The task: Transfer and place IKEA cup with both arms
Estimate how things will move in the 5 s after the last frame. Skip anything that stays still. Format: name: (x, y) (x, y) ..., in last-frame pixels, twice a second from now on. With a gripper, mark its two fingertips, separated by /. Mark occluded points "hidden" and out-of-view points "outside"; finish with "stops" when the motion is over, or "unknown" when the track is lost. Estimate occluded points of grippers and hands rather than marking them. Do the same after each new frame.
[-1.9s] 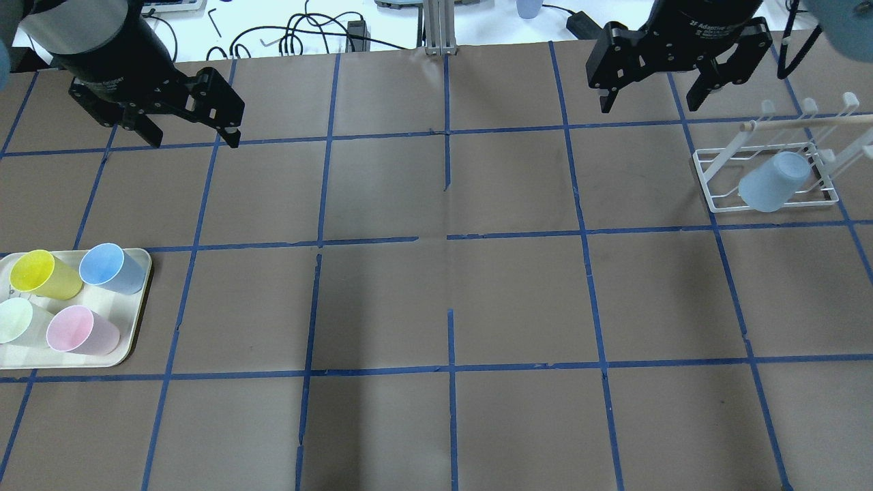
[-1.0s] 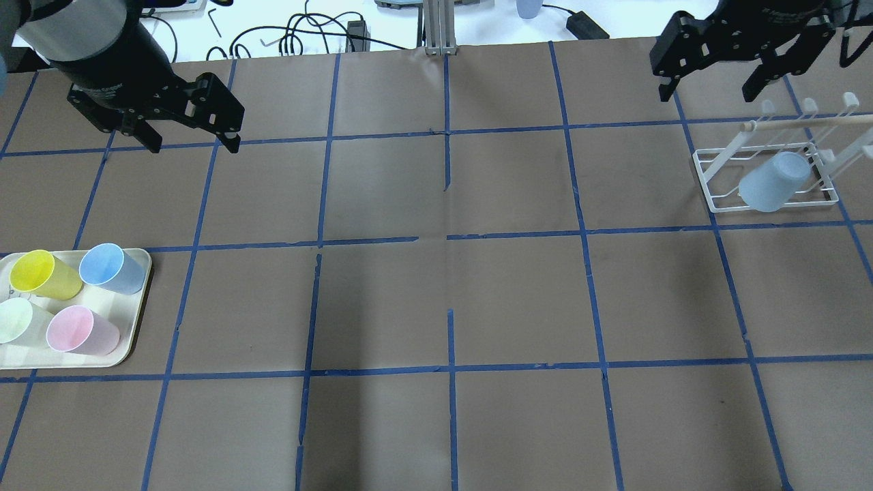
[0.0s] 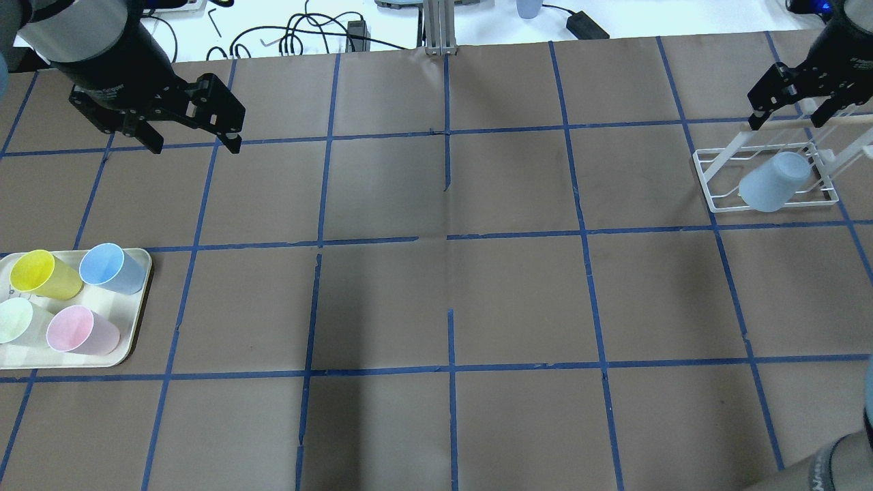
pale blue cup: (773, 181) (773, 181) (773, 181) (773, 181) (773, 181) (772, 181) (783, 173) (805, 171) (806, 173) (721, 171) (610, 166)
robot's left gripper: (163, 147)/(235, 146) (164, 146)/(235, 146) (164, 145)/(235, 145) (164, 145)/(235, 145) (163, 145)/(235, 145) (163, 146)/(235, 145) (162, 145)/(234, 144) (162, 145)/(234, 144) (165, 144)/(236, 143) (173, 144)/(238, 133) (214, 173)/(258, 144)
robot's right gripper: (754, 124)/(813, 122) (762, 153)/(817, 150) (759, 165)/(812, 162) (755, 172)/(808, 168) (755, 173)/(806, 170) (760, 175)/(796, 172) (769, 165)/(807, 162) (790, 160)/(832, 157) (790, 161)/(837, 159) (707, 157)/(749, 162) (602, 134)/(629, 170)

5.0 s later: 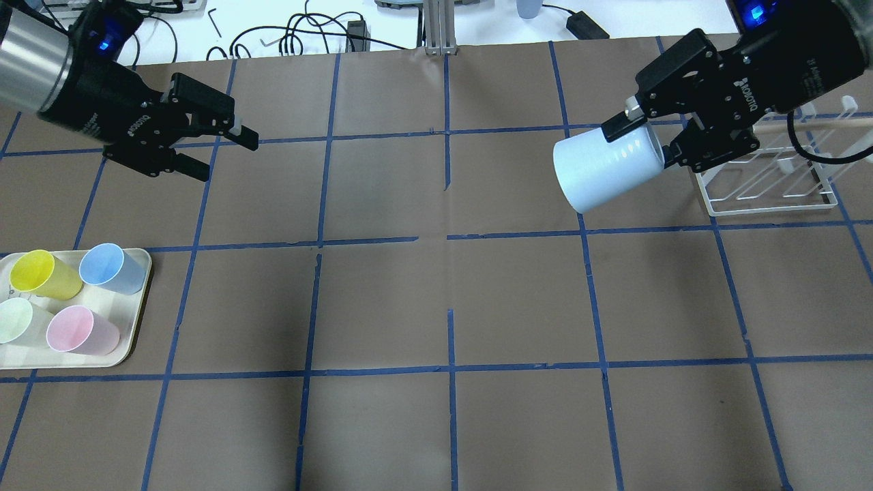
pale blue cup: (608, 166) (552, 159) (496, 151) (471, 147) (467, 141) (462, 138) (450, 143) (443, 146) stops
robot's left gripper: (215, 174)/(259, 144) (308, 180)/(315, 128) (380, 161)/(372, 99) (409, 178)/(400, 120) (415, 179)/(398, 124) (421, 186)/(404, 131) (442, 186)/(423, 132) (448, 185)/(431, 137) (451, 181)/(438, 141) (453, 173)/(446, 150) (452, 163)/(451, 159)
robot's right gripper: (602, 134)/(628, 170) (555, 89)/(571, 151) (499, 111)/(517, 173) (475, 105)/(492, 169) (472, 99)/(489, 164) (469, 93)/(485, 158) (450, 103)/(469, 167) stops

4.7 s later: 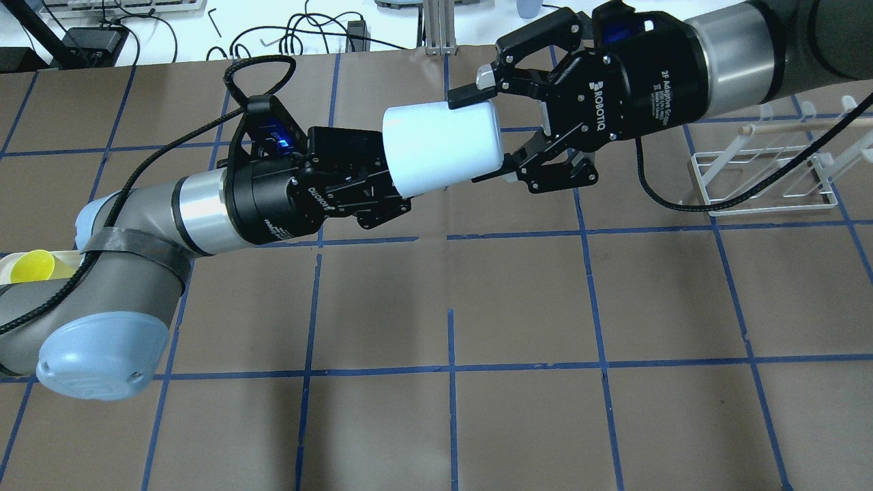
pale blue cup: (442, 146) (441, 144) (438, 143) (421, 163) (367, 183) (252, 204) (138, 225) (43, 241) hidden (0, 270) (0, 270)
robot's left gripper: (453, 170)/(448, 152) (452, 162)/(451, 160) (452, 163)/(451, 161) (446, 186)/(446, 185) (375, 206)/(375, 205) (259, 232)/(261, 231) (127, 245)/(129, 245) outside/(1, 231) outside outside outside
robot's right gripper: (447, 104)/(467, 169) (451, 90)/(476, 175) (454, 81)/(481, 173) (503, 56)/(523, 149) (555, 106)/(590, 170) (597, 137)/(655, 171) (617, 138)/(689, 145) (623, 129)/(700, 125) (617, 120)/(693, 115) (610, 101)/(685, 98) (607, 83)/(682, 82)

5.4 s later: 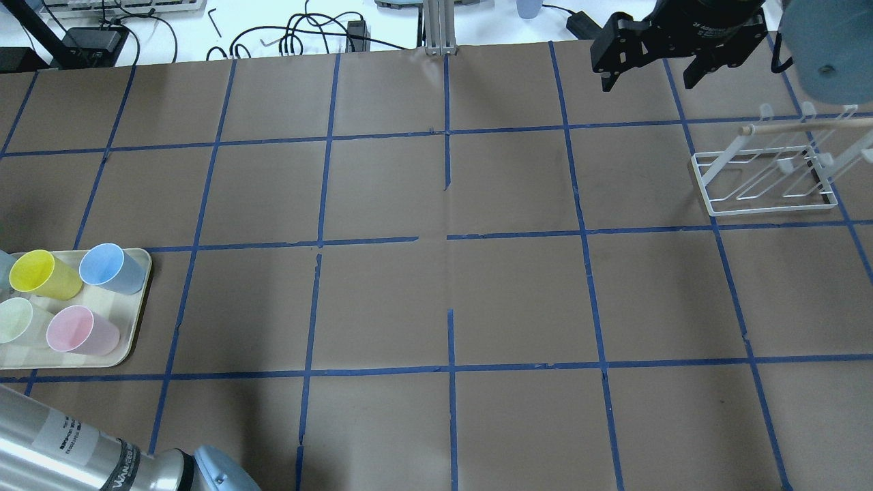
robot's left gripper: outside outside outside outside outside outside (65, 141)/(107, 144) (149, 176)/(205, 179) (202, 180)/(273, 176) (177, 166)/(250, 161) (172, 166)/(245, 163)
robot's right gripper: (608, 83)/(683, 82) (610, 85)/(686, 83) (618, 99)/(695, 96) (616, 104)/(693, 102) (614, 106)/(691, 104) (611, 112)/(687, 111) stops

